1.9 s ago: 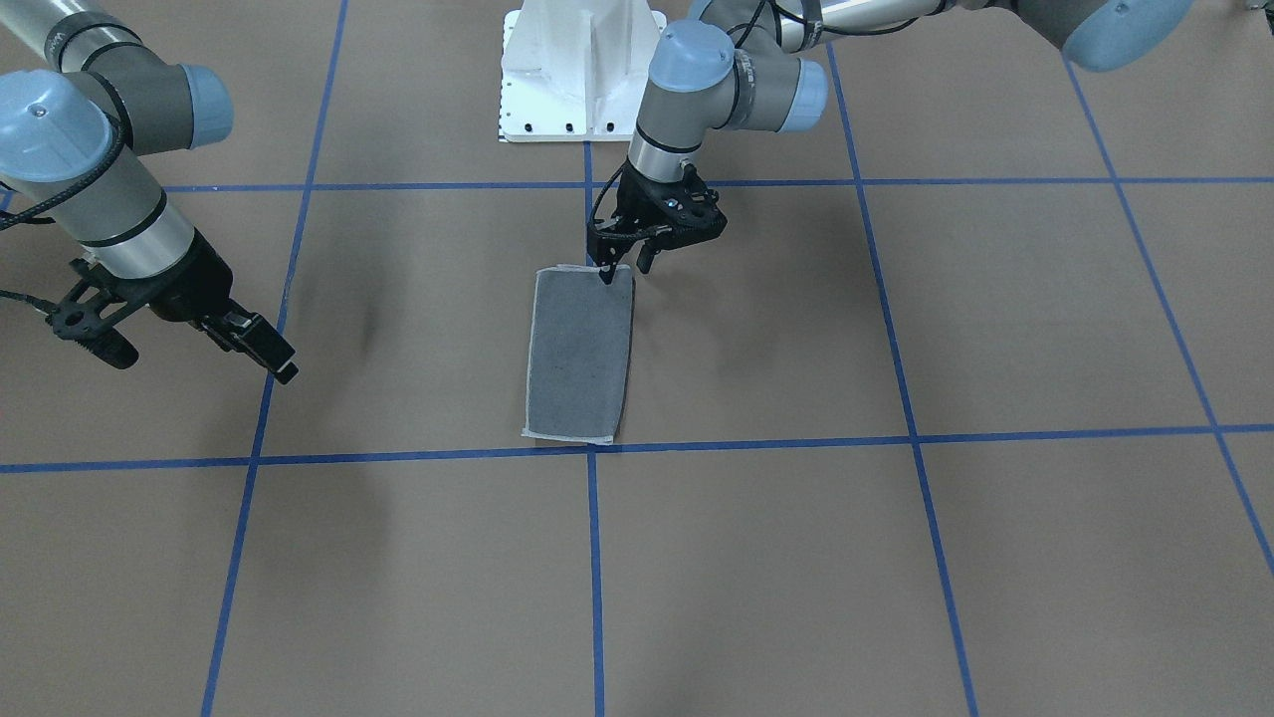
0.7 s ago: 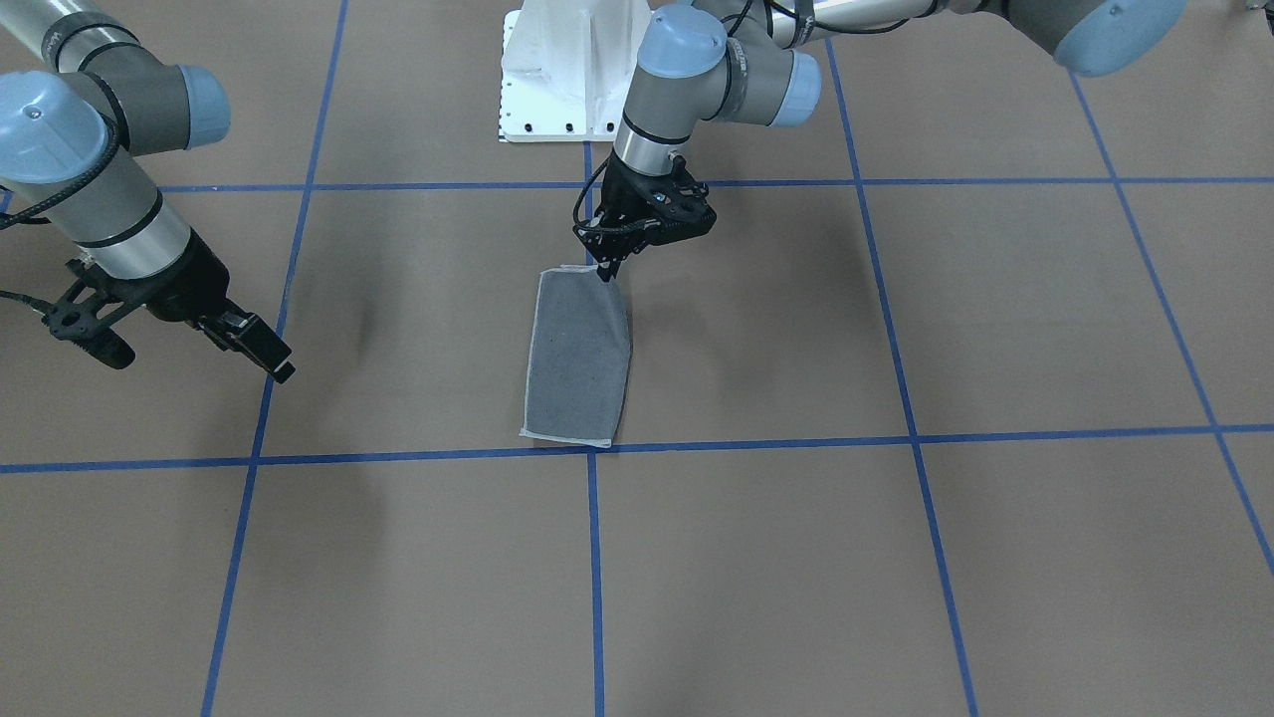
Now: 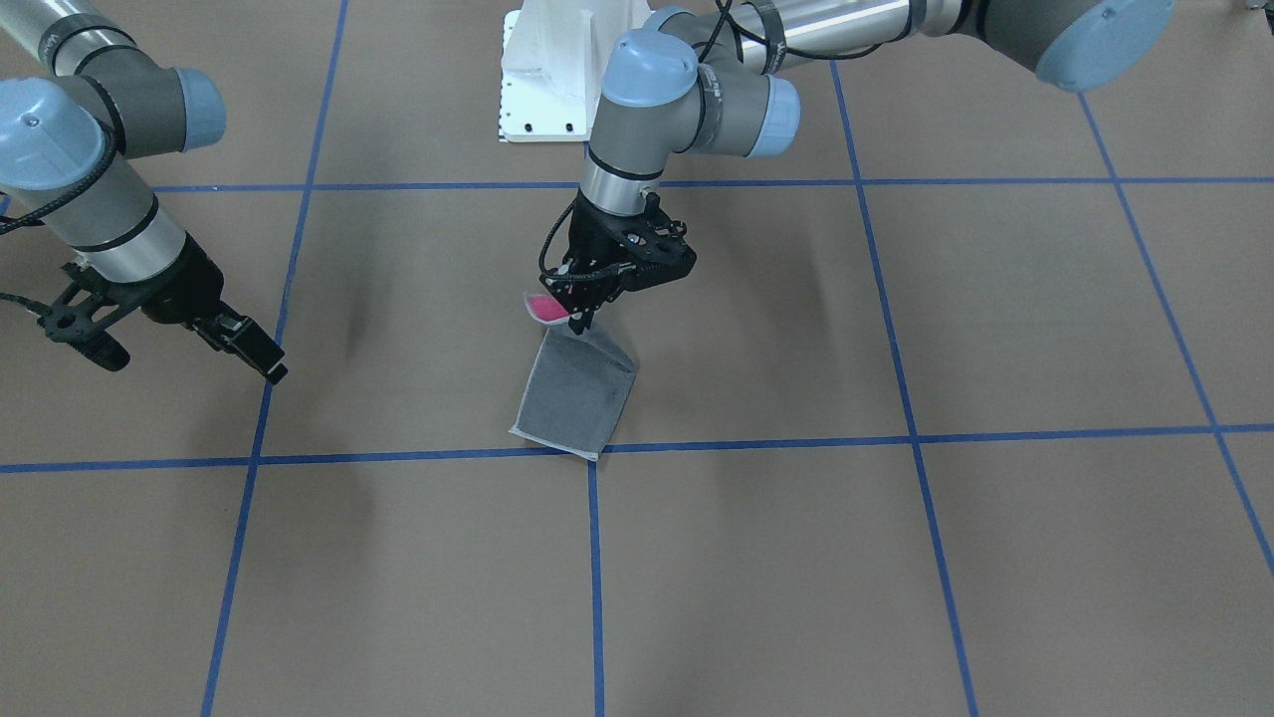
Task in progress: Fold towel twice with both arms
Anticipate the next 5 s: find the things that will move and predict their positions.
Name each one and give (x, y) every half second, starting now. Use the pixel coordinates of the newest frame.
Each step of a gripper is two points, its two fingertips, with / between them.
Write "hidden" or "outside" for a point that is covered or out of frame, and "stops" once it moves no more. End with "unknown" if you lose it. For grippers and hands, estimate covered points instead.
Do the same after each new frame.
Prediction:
grey and pink towel: (573, 382) (573, 410) (574, 427) (575, 438) (576, 434) stops
robot's left gripper: (577, 330)/(576, 330) (576, 391)/(575, 391) (580, 426)/(579, 426) (573, 440)/(572, 441) (584, 458)/(579, 461) (613, 464)/(562, 488) (611, 436)/(544, 464) (694, 372)/(635, 392) (735, 352)/(678, 369) (746, 349)/(690, 366) (767, 326)/(714, 341)
robot's right gripper: (287, 373)/(235, 342) (285, 374)/(234, 344) (285, 375)/(233, 344) (284, 376)/(233, 345) (285, 375)/(233, 344) (288, 374)/(237, 343) (344, 363)/(291, 336) (443, 351)/(390, 326) (500, 354)/(445, 330) (526, 377)/(472, 351) (528, 399)/(476, 373)

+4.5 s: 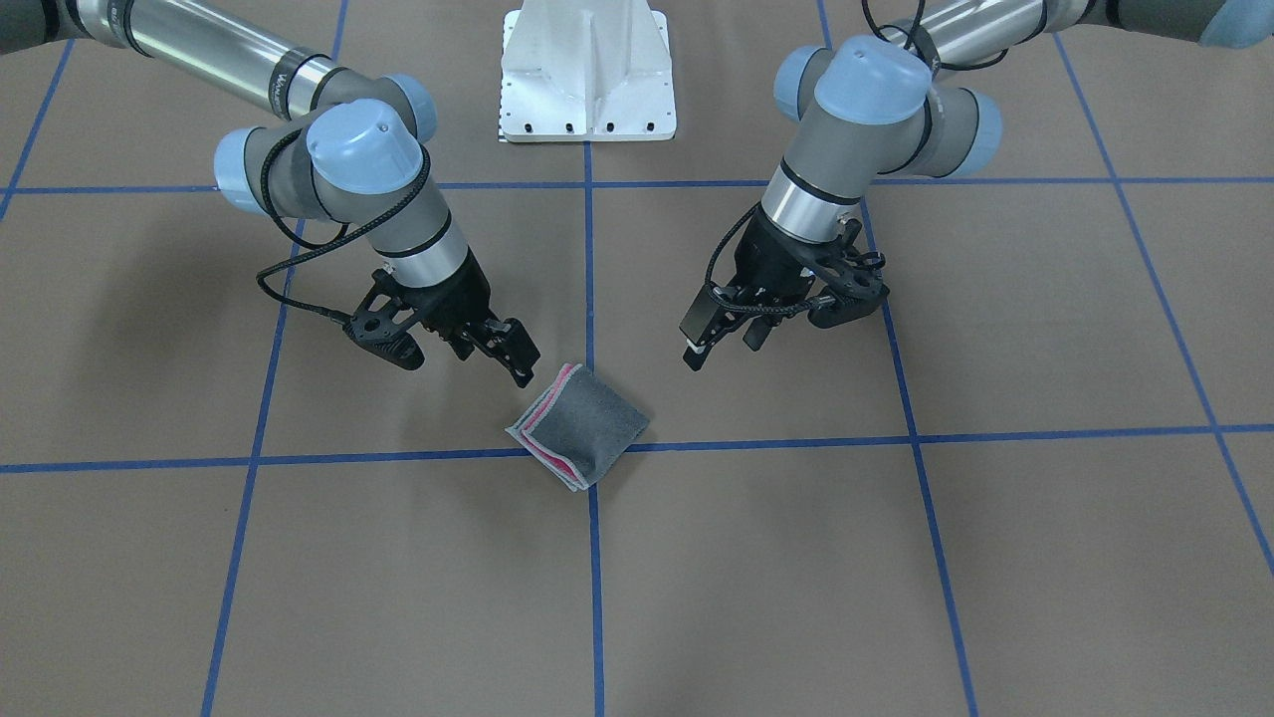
robot's left gripper: (748, 348)/(692, 365) (768, 325)/(714, 340) (765, 319)/(712, 333) (762, 315)/(708, 328) (762, 316)/(709, 329) (761, 317)/(707, 331) (734, 322)/(680, 337) (706, 335)/(649, 350) (636, 377)/(574, 395) (610, 409)/(549, 424) (612, 422)/(552, 438)
robot's right gripper: (527, 379)/(473, 354) (528, 400)/(476, 374) (534, 405)/(483, 378) (539, 403)/(488, 376) (540, 405)/(489, 379) (544, 404)/(493, 377) (520, 404)/(471, 376) (504, 415)/(458, 387) (422, 448)/(376, 417) (397, 453)/(351, 421) (393, 454)/(347, 421)

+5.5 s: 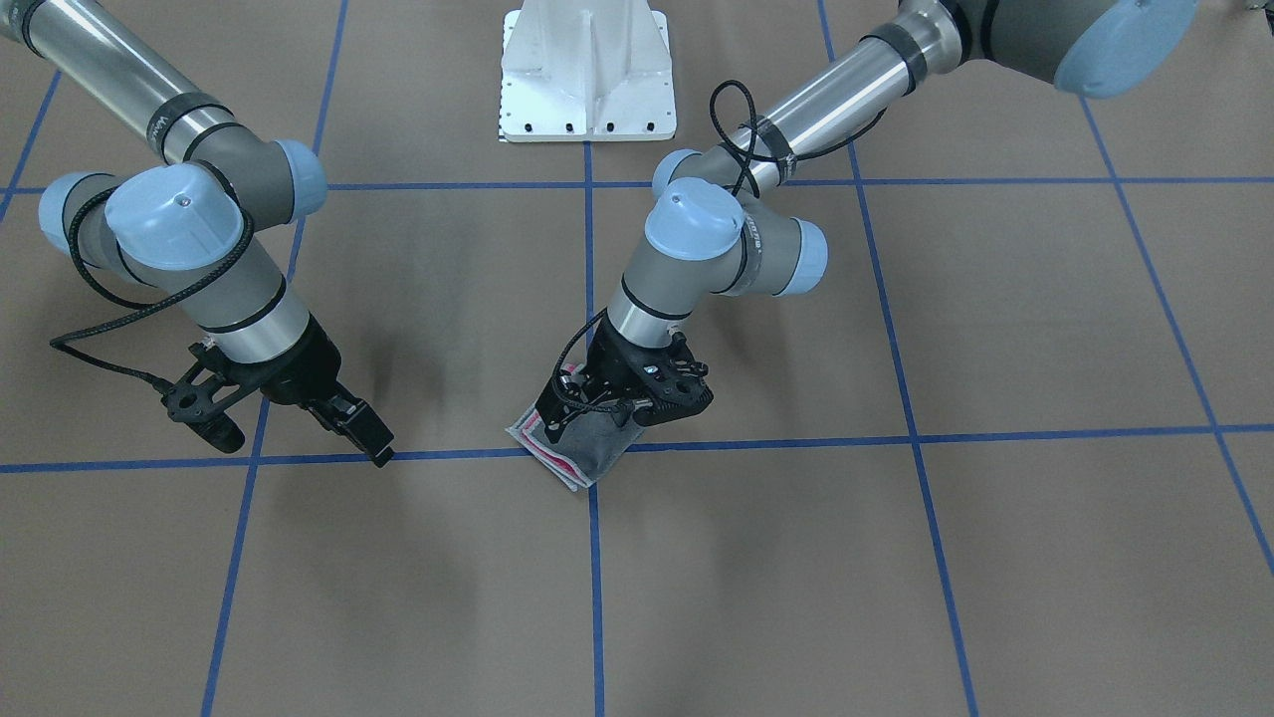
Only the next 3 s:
robot's left gripper: (612, 424)/(550, 438) (658, 398)/(595, 411) (895, 324)/(827, 326) (1131, 278)/(1050, 269) (1224, 233)/(1149, 222) outside/(1204, 196) outside/(1219, 189)
robot's right gripper: (389, 455)/(343, 422) (334, 462)/(287, 426) (192, 455)/(137, 428) (7, 417)/outside outside outside outside

